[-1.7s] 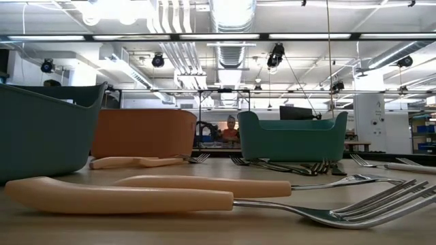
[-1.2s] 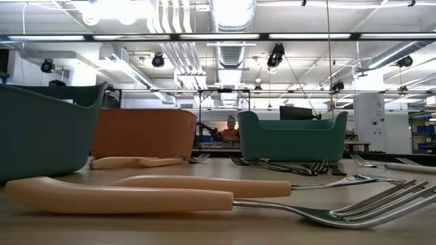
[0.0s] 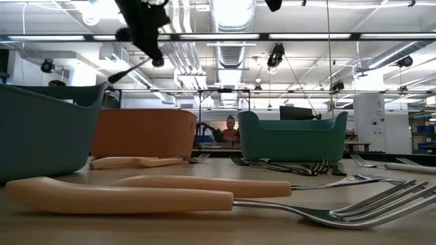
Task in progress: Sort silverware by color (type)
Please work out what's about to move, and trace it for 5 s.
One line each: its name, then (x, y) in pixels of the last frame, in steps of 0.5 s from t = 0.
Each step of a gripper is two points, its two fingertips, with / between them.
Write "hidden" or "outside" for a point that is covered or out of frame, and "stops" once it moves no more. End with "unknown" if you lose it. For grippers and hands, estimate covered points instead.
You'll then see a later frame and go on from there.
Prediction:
dark metal fork: (135, 67) (146, 87) (155, 103) hidden hidden hidden hidden hidden hidden hidden hidden
robot's left gripper: (158, 63)/(158, 63) (156, 92)/(156, 92) (160, 111)/(160, 111) (158, 124)/(158, 124) (157, 127)/(157, 127) (157, 127)/(157, 127) (159, 127)/(159, 127) (158, 135)/(158, 135) (159, 134)/(158, 134) (174, 85)/(176, 84) (182, 2)/outside
robot's right gripper: outside (230, 9)/(234, 21) (234, 25)/(240, 34) (235, 27)/(241, 36) (236, 27)/(241, 36) (236, 27)/(241, 36) (236, 27)/(241, 36) (236, 27)/(241, 36) (235, 27)/(241, 36) (235, 26)/(241, 36) (237, 18)/(244, 33)

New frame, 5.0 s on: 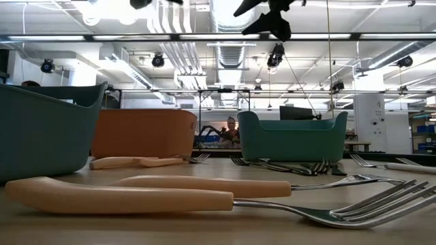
dark metal fork: (332, 168) (332, 168) (332, 168) (332, 168) (332, 168) (332, 169) (334, 164) (323, 138) (262, 64) (221, 19) (220, 11)
robot's left gripper: (182, 2)/outside outside (160, 1)/outside outside (162, 1)/outside (163, 0)/outside outside outside outside outside outside
robot's right gripper: (237, 18)/(244, 33) (263, 6)/(275, 28) (343, 78)/(364, 83) (328, 142)/(352, 147) (320, 161)/(343, 163) (325, 176)/(340, 174) (333, 172)/(333, 172) (323, 141)/(323, 141) (243, 48)/(243, 48) outside outside

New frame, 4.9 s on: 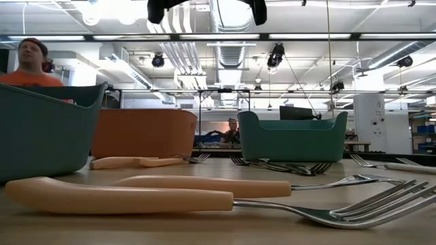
dark metal fork: (220, 12) (221, 11) (222, 10) (222, 8) (220, 5) (212, 7) (198, 18) (170, 62) (151, 106) (151, 112) (148, 117)
robot's left gripper: outside outside outside outside outside outside (206, 4)/(206, 4) (167, 73)/(167, 73) (155, 111)/(155, 111) (153, 115)/(153, 115) (149, 119)/(149, 119)
robot's right gripper: outside outside outside outside outside outside/(219, 1) outside/(225, 9) (226, 4)/(231, 14) (228, 8)/(233, 18) stops

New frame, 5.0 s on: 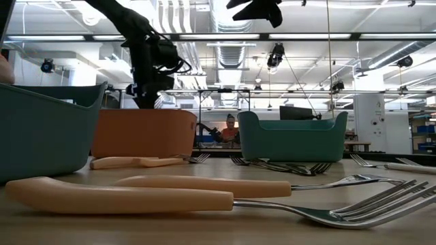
white-handled fork: (396, 165) (396, 165) (396, 165) (396, 165) (396, 165) (396, 165) (396, 165) (396, 165) (394, 165) (379, 153) (338, 122)
robot's left gripper: (149, 119)/(149, 119) (153, 103)/(156, 102) (189, 20)/(191, 15) outside outside outside outside outside outside outside outside
robot's right gripper: (229, 10)/(234, 20) (229, 11)/(234, 21) (223, 19)/(229, 30) (216, 25)/(223, 40) (292, 66)/(303, 74) (363, 103)/(374, 104) (379, 155)/(389, 152) (385, 170)/(394, 166) (381, 170)/(384, 170) (363, 157)/(364, 157) (325, 101)/(326, 103)

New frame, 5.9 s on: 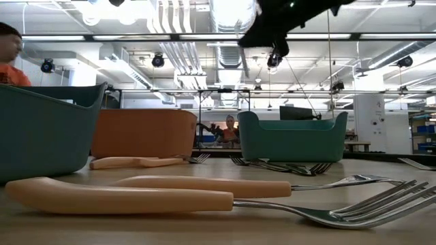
robot's left gripper: outside outside outside outside outside (164, 15)/(167, 7) (168, 54)/(172, 46) (149, 106)/(154, 102) (161, 124)/(165, 123) (144, 140)/(148, 140) (147, 142)/(154, 143)
robot's right gripper: (240, 48)/(241, 49) (277, 115)/(278, 115) (280, 132)/(280, 131) (278, 131)/(279, 131) (274, 103)/(276, 103) (268, 43)/(270, 46) (268, 7)/(270, 12) (272, 2)/(273, 7) (276, 6)/(277, 11) stops

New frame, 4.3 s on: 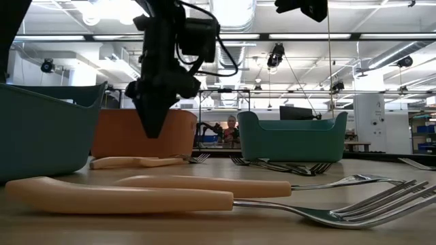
peach-handled fork: (139, 161) (139, 161) (139, 161) (139, 161) (138, 161) (138, 161) (141, 154) (157, 113) (181, 33) hidden hidden
robot's left gripper: (149, 136)/(153, 136) (147, 141)/(153, 142) (138, 150)/(145, 152) (144, 154)/(151, 156) (136, 161)/(143, 163) (142, 162)/(145, 163) (144, 158)/(146, 158) (165, 116)/(167, 116) (190, 30)/(191, 29) outside outside
robot's right gripper: (277, 8)/(278, 12) (277, 8)/(278, 12) (277, 8)/(278, 12) (277, 9)/(278, 12) (277, 10)/(278, 14) (277, 10)/(278, 14) (277, 10)/(278, 14) (277, 10)/(278, 14) outside/(263, 1) (262, 1)/(263, 5) (262, 3)/(262, 7)

